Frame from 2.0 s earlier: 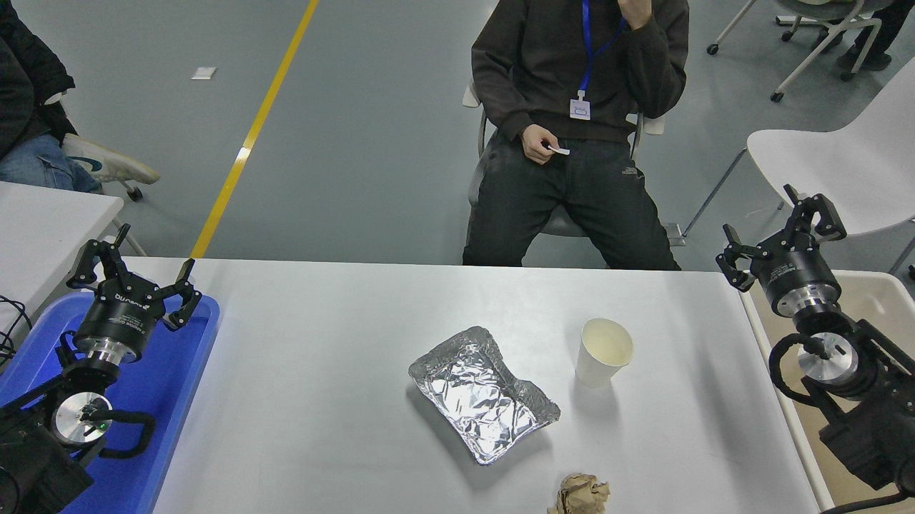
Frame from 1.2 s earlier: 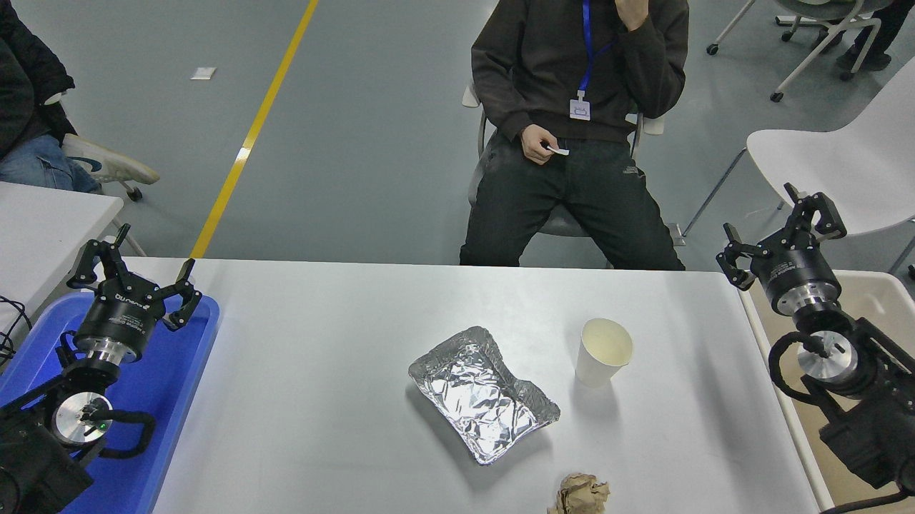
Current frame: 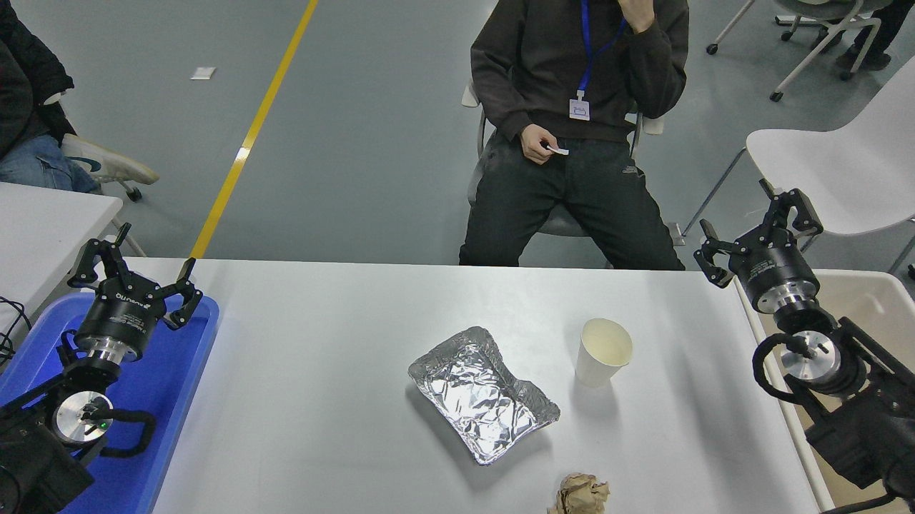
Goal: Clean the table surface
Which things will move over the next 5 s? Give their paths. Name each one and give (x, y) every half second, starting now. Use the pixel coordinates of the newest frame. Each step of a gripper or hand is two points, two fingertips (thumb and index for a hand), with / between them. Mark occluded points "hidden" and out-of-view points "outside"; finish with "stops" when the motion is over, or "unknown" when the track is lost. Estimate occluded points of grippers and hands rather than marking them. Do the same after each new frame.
human hand on the right: (625, 1)/(635, 0) (642, 1)/(650, 0) (643, 1)/(651, 0) (646, 1)/(655, 0) (648, 1)/(656, 0) (648, 1)/(656, 0) (642, 1)/(651, 0) (597, 23)/(593, 30) (553, 137)/(546, 158) (552, 148)/(545, 160) (554, 154)/(547, 169)
robot's right gripper: (763, 178)/(707, 216) (728, 175)/(690, 225) (677, 188)/(670, 238) (630, 227)/(650, 264) (615, 252)/(653, 272) (582, 301)/(627, 301) (584, 321)/(633, 315) (596, 334)/(645, 329) (595, 344)/(639, 340) (613, 346)/(616, 346) (613, 345)/(613, 345)

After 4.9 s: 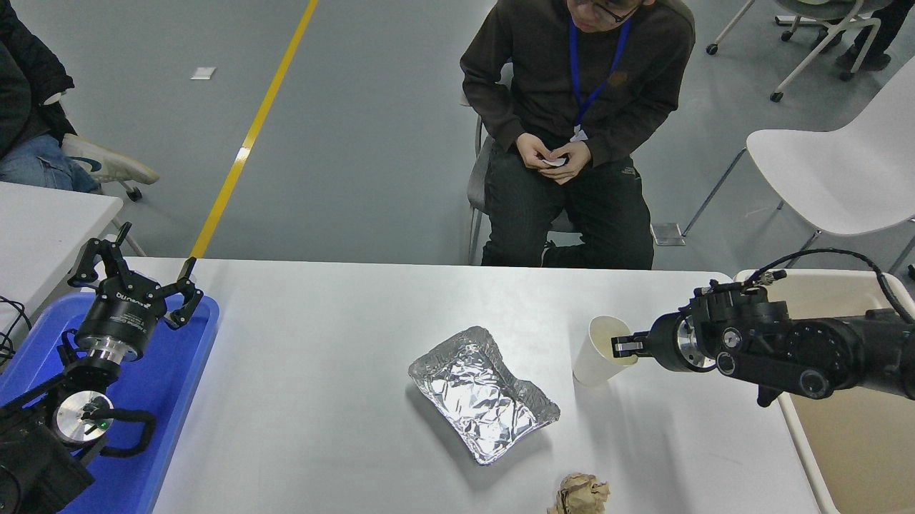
white paper cup: (603, 350) (606, 330) (638, 280) (694, 243) (767, 239) (858, 254) (912, 281) hidden hidden (905, 354) (890, 364)
human hand on the left: (552, 154)/(552, 167) (548, 160)/(545, 173) (546, 157)/(545, 170) (550, 154)/(550, 167) (552, 154)/(552, 167) (552, 154)/(552, 167) (552, 154)/(552, 167) (552, 154)/(552, 167) (546, 151)/(543, 164) (502, 139)/(495, 153) (511, 118)/(506, 133)
human hand on the right: (555, 153)/(545, 167) (552, 161)/(555, 176) (555, 156)/(559, 169) (553, 149)/(556, 162) (553, 150)/(555, 161) (553, 150)/(555, 161) (553, 150)/(555, 162) (554, 150)/(558, 165) (564, 151)/(575, 176) (598, 166)/(593, 178) (607, 166)/(600, 178)
robot's right gripper: (613, 347)/(613, 347) (616, 325)/(616, 325) (647, 278)/(647, 278) (702, 239)/(702, 239) (771, 233)/(771, 233) (876, 255)/(876, 255) outside outside outside outside (910, 368)/outside

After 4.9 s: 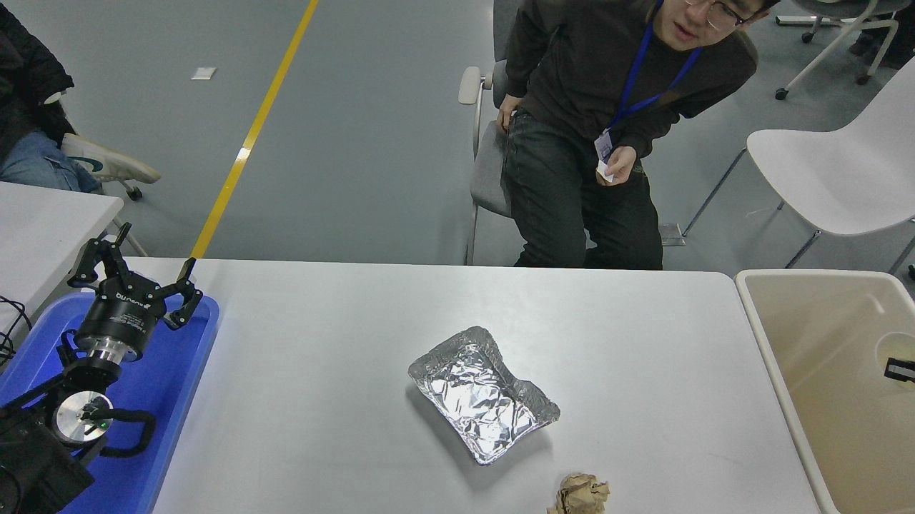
white paper cup: (896, 358) (855, 398) hidden hidden hidden hidden hidden hidden hidden hidden hidden
human hand on the left: (510, 117)/(506, 133) (512, 126)/(506, 137) (520, 100)/(512, 111) (519, 78)/(506, 93) (524, 74)/(510, 84) (529, 72)/(519, 79) (535, 74)/(545, 96) (529, 84)/(529, 107) (518, 107)/(509, 122) (515, 124)/(509, 138) (510, 139)/(506, 152)
robot's right gripper: (913, 369)/(913, 369) (881, 361)/outside (882, 360)/outside (892, 355)/outside (897, 323)/outside (898, 282)/outside (875, 232)/(863, 285) (797, 213)/(753, 259) (737, 219)/(687, 260) (733, 223)/(680, 261) (745, 225)/(695, 262)

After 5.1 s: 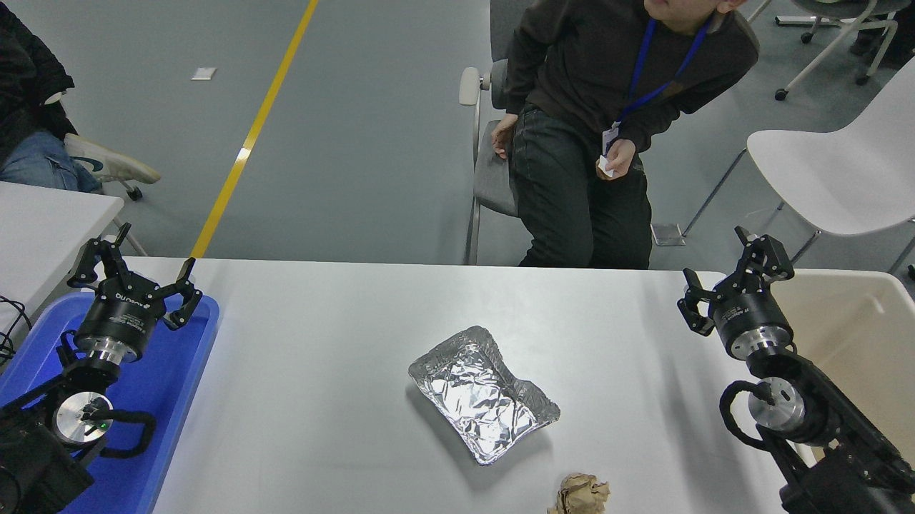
aluminum foil tray: (480, 394) (480, 394) (480, 394) (480, 394) (480, 394) (480, 394) (480, 394) (480, 394) (480, 394) (478, 389) (482, 372)
human hand on the left: (508, 144)/(505, 158) (509, 115)/(505, 132) (559, 135)/(558, 162) (551, 156)/(548, 171) (553, 159)/(550, 173) (551, 154)/(547, 167) (553, 152)/(548, 165) (555, 151)/(551, 165) (548, 157)/(543, 171) (532, 165)/(528, 179) (516, 170)/(513, 184)
human hand on the right: (606, 161)/(598, 173) (596, 160)/(591, 171) (572, 152)/(570, 164) (558, 158)/(558, 172) (559, 162)/(560, 174) (561, 158)/(562, 171) (564, 157)/(564, 170) (568, 158)/(568, 171) (559, 163)/(560, 175) (544, 169)/(546, 182) (528, 172)/(530, 184)
robot's right gripper: (742, 227)/(693, 265) (720, 240)/(681, 283) (666, 246)/(657, 300) (592, 266)/(623, 301) (545, 351)/(591, 346) (515, 397)/(557, 368) (505, 408)/(545, 377) (501, 407)/(539, 378) (517, 402)/(530, 392) (520, 397)/(520, 397) (525, 384)/(525, 384)

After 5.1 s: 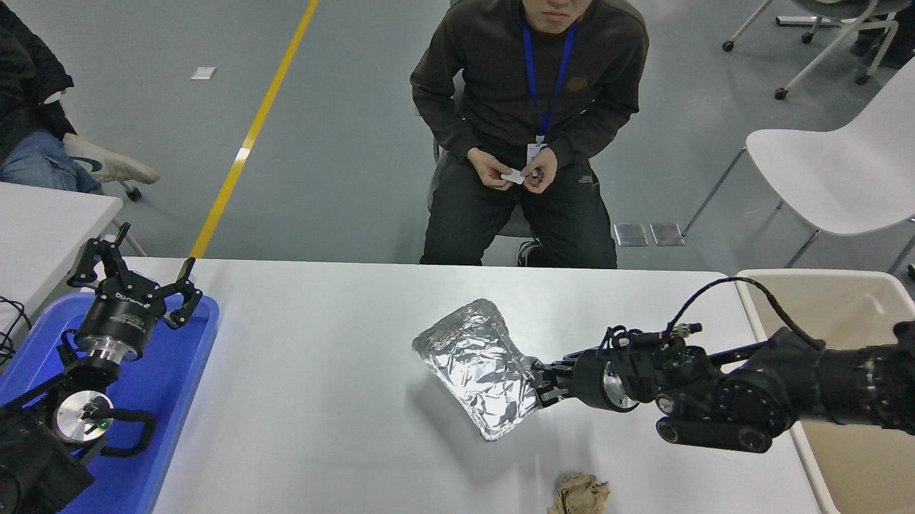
aluminum foil tray: (483, 368) (503, 325) (534, 279) (602, 250) (718, 253) (834, 268) (891, 299) (905, 333) (891, 354) (878, 361) hidden
human hand on the left: (512, 171)/(509, 186) (515, 169)/(513, 184) (534, 167)/(531, 181) (546, 164)/(542, 178) stops
human hand on the right: (525, 173)/(526, 184) (530, 170)/(532, 183) (544, 169)/(546, 181) (555, 164)/(558, 177) stops
robot's right gripper: (530, 374)/(530, 374) (554, 332)/(554, 332) (585, 297)/(585, 297) (653, 272)/(653, 272) (754, 282)/(754, 282) (874, 302)/(874, 302) outside outside outside outside (896, 392)/outside

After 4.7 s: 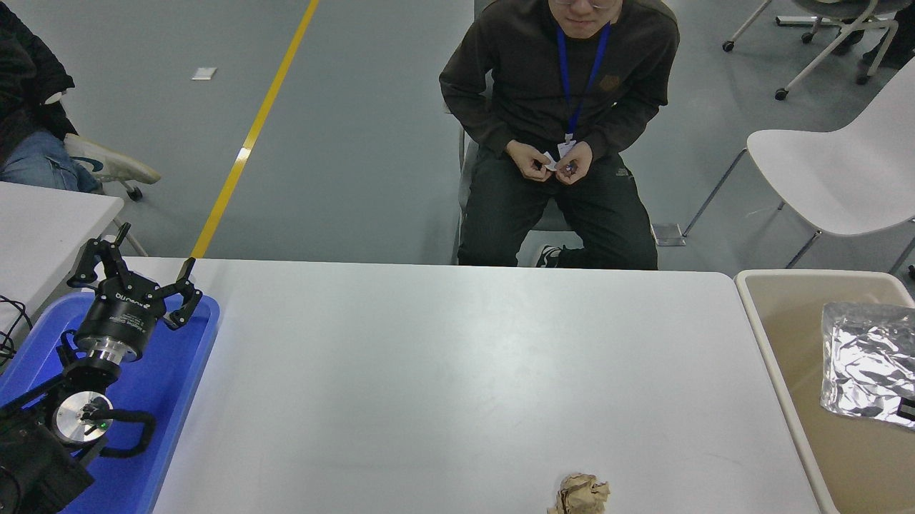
robot's right gripper: (891, 394)/outside (901, 388)/outside outside outside (905, 265)/(889, 317) (849, 237)/(801, 282) (751, 221)/(699, 260) (723, 225)/(668, 261) (740, 225)/(690, 263) (729, 233)/(694, 280) (727, 267)/(719, 321)

